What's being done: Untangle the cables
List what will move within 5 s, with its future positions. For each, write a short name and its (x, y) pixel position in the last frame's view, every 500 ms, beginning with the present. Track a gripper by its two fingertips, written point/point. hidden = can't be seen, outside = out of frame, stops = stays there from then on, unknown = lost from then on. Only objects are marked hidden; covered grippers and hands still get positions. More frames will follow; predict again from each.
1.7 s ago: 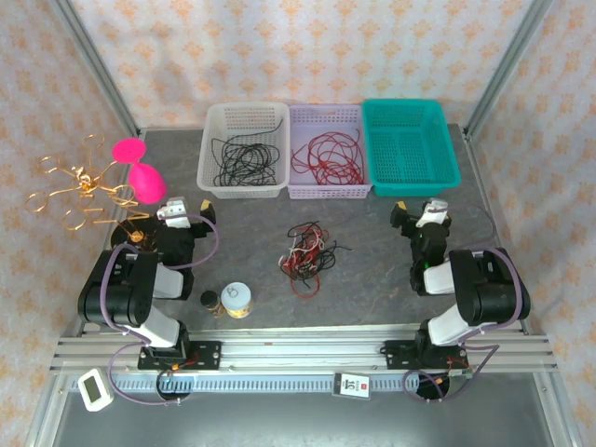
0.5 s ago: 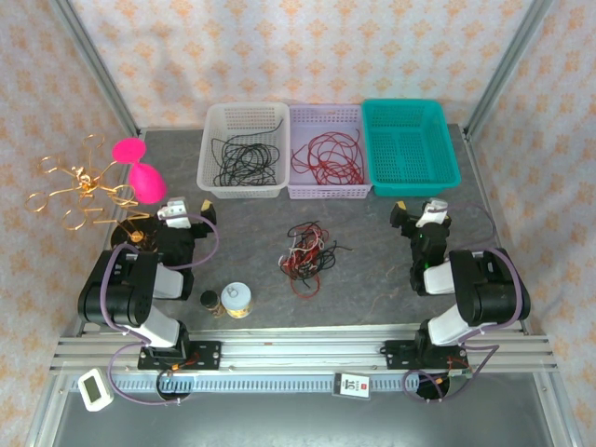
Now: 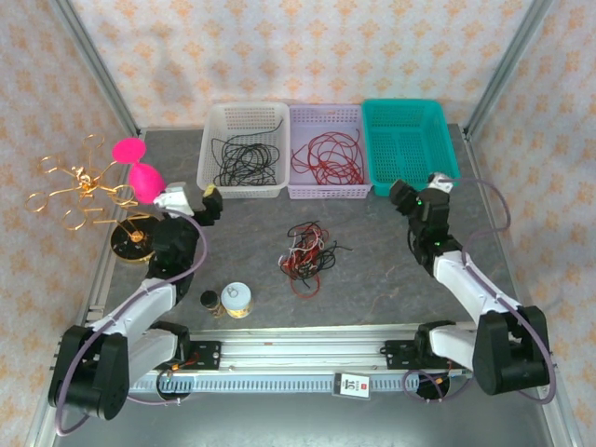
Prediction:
black cable: (315, 246) (315, 246) (315, 244) (317, 232) (311, 220) (305, 214) (303, 205) (301, 195) (298, 184) (286, 169) (272, 154)
robot's left gripper: (182, 188)/(211, 185) (255, 209)/(275, 218) (261, 210)/(280, 219) (288, 196)/(305, 212) (315, 172)/(327, 191) (317, 170)/(317, 170) (307, 157)/(307, 157) (306, 150)/(306, 150) (304, 140)/(304, 140) (283, 61)/(283, 62) (248, 41)/(249, 41)
robot's right gripper: (401, 184)/(419, 194) (350, 244)/(362, 253) (345, 249)/(348, 251) (338, 195)/(338, 195) (327, 162)/(327, 162) (320, 162)/(335, 162) (347, 200)/(363, 199) (311, 208)/(321, 209) (294, 208)/(299, 212) (301, 227)/(306, 229) (309, 215)/(320, 218)

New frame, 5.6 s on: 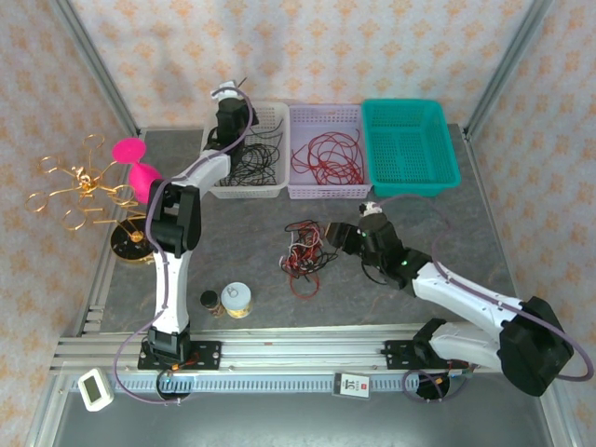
black cable: (257, 136) (257, 145) (258, 153) stops
black cable: (314, 259) (314, 257) (315, 254) (324, 235) (329, 222) (327, 219) (324, 202) (321, 189) (294, 138) (269, 100) (252, 112)
black cable: (304, 240) (302, 239) (301, 237) (306, 232) (309, 228) (307, 227) (306, 227) (304, 229) stops
black cable: (304, 264) (305, 262) (305, 260) (322, 244) (332, 236) (332, 237) (330, 237) (330, 237) (326, 249) (322, 259) (323, 259)
red cable: (304, 258) (304, 257) (304, 256) (320, 243) (331, 235) stops
white cable: (300, 248) (300, 247) (301, 247) (316, 238) (327, 233) (327, 231) (325, 231) (322, 234) (322, 237) stops
robot's left gripper: (237, 100)/(242, 98) (224, 111)/(246, 103) (242, 156)/(265, 155) (290, 187)/(305, 200) (318, 191)/(326, 205) (331, 184)/(331, 184) (325, 163)/(325, 163) (323, 150)/(323, 150) (311, 101)/(312, 101) (274, 44)/(275, 44) (252, 54)/(253, 54)
robot's right gripper: (331, 228)/(348, 232) (338, 238)/(352, 242) (333, 239)/(333, 239) (332, 184)/(332, 184) (323, 166)/(323, 166) (314, 164)/(325, 164) (335, 199)/(355, 192) (315, 198)/(326, 194) (320, 219)/(326, 218) (320, 219)/(332, 219) (327, 208)/(342, 209)

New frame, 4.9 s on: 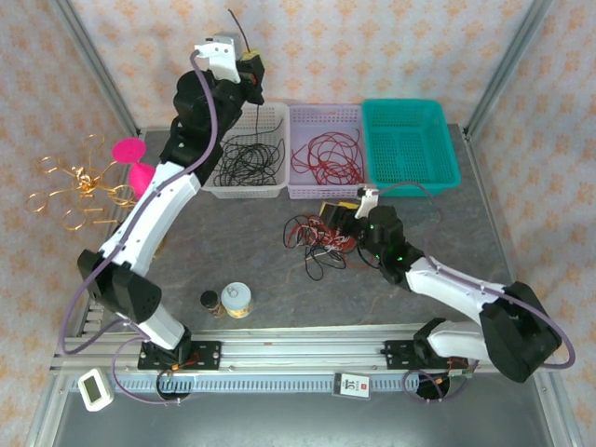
black cable: (252, 107) (250, 131) (247, 149) (243, 153) stops
black cable: (304, 234) (304, 234) (304, 234) (304, 234) (304, 234) (304, 234) (304, 234) (307, 229) (309, 223) (309, 221) (311, 218)
robot's left gripper: (255, 51)/(255, 51) (254, 88)/(255, 88) (256, 128)/(261, 127) (241, 129)/(257, 124) (232, 164)/(251, 162) (250, 200)/(267, 202) (253, 208)/(269, 211) (279, 218)/(292, 225) (303, 213)/(313, 219) (320, 212)/(321, 212) (315, 203)/(315, 203)
robot's right gripper: (324, 205)/(339, 205) (335, 217)/(351, 218) (342, 218)/(360, 221) (333, 209)/(352, 212) (330, 212)/(347, 215) (325, 221)/(339, 220) (325, 226)/(332, 225) (326, 217)/(328, 217) (328, 208)/(330, 208) (328, 208)/(330, 208) (324, 205)/(337, 204)

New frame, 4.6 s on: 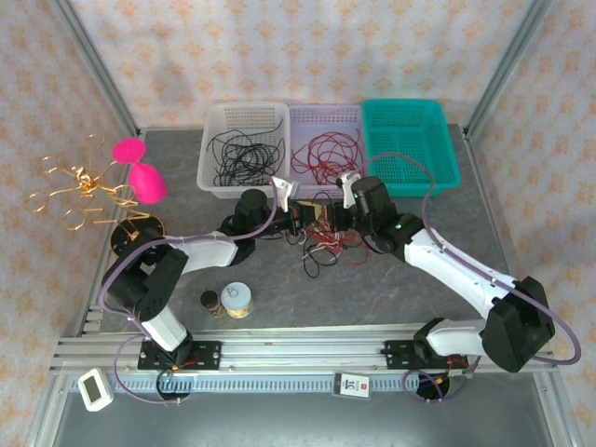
black cable: (309, 221) (312, 217) (309, 212) (299, 188) (289, 164) (279, 140) (279, 136) (274, 131) (250, 126) (237, 142) (226, 156)
black cable: (319, 257) (319, 255) (317, 252) (317, 253) (317, 254) (317, 254) (312, 259) (308, 263) stops
white cable: (324, 238) (324, 236) (318, 233) (321, 230) (324, 227) (327, 223) (324, 230) (321, 235) (322, 235) (324, 238) (326, 239)
robot's left gripper: (320, 207)/(320, 208) (316, 204)/(316, 204) (309, 189)/(309, 190) (295, 135)/(295, 135) (274, 57)/(274, 57) outside (237, 4)/(238, 4) outside outside outside (182, 40)/(183, 41)
robot's right gripper: (329, 208)/(330, 208) (322, 198)/(335, 197) (318, 213)/(329, 216) (325, 228)/(336, 232) (327, 230)/(337, 233) (332, 236)/(343, 239) (301, 217)/(319, 207) (298, 225)/(309, 221) (310, 231)/(323, 230) (312, 213)/(327, 209) (301, 195)/(315, 188)

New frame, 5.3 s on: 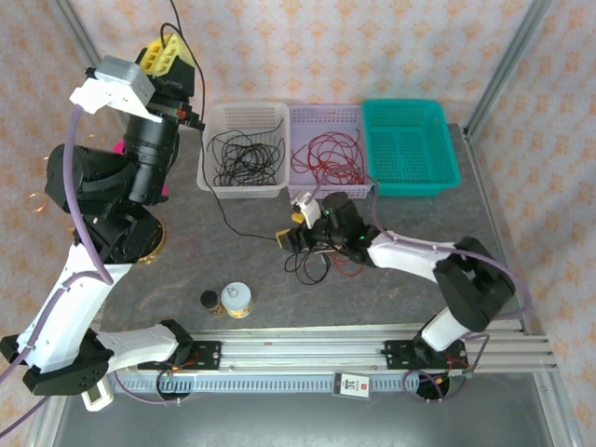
black cable: (212, 166) (234, 189) (257, 212) (262, 226) (256, 229) (253, 230) (253, 230) (252, 230) (254, 219) (256, 205) (258, 191)
black cable: (307, 264) (299, 253) (291, 243) (290, 244) (299, 252) (305, 256) (306, 257) (306, 259) (292, 268) (275, 279) (258, 291)
red cable: (333, 245) (323, 236) (312, 226) (310, 224) (311, 231) (311, 235) (310, 235) (309, 236) (299, 243) (288, 251) (277, 260)
white cable: (326, 239) (319, 231) (313, 223) (312, 223) (311, 229) (311, 232) (310, 233) (309, 234) (301, 238) (292, 243) (282, 248)
robot's left gripper: (174, 35)/(174, 36) (179, 33)/(180, 33) (206, 146)/(214, 147) (235, 207)/(258, 213) (265, 172)/(284, 188) (276, 173)/(286, 193) (281, 159)/(290, 183) (293, 171)/(293, 172) (281, 147)/(281, 148) (261, 99)/(262, 100) (258, 80)/(259, 81)
robot's right gripper: (278, 234)/(293, 218) (285, 237)/(291, 230) (295, 172)/(296, 171) (298, 171)/(298, 170) (296, 193)/(297, 192) (301, 198)/(301, 198) (301, 203)/(301, 202) (301, 200)/(302, 199) (291, 198)/(302, 191) (298, 225)/(304, 223) (302, 216)/(317, 206)

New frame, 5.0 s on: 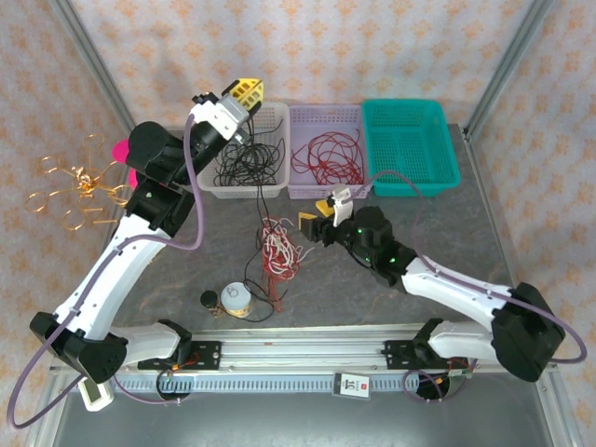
black cable: (258, 191) (263, 160) (268, 129) (269, 103) (254, 99) (245, 113) (247, 132) (250, 141) (251, 146) stops
red cable: (277, 260) (282, 257) (288, 253) (292, 250) stops
white cable: (282, 248) (289, 245) (295, 242) (301, 240) stops
robot's left gripper: (259, 80)/(260, 81) (283, 92)/(283, 93) (256, 20)/(257, 21) outside outside (205, 30)/(206, 30) (220, 80)/(220, 80) (240, 86)/(241, 86) (236, 116)/(252, 116) (223, 128)/(242, 130) (211, 153)/(234, 155)
robot's right gripper: (301, 215)/(317, 205) (267, 214)/(281, 202) (313, 227)/(320, 226) (327, 226)/(336, 225) (322, 225)/(333, 224) (322, 230)/(333, 229) (320, 231)/(330, 230) (320, 232)/(331, 231) (317, 226)/(330, 225) (304, 222)/(316, 219) (278, 288)/(289, 276)

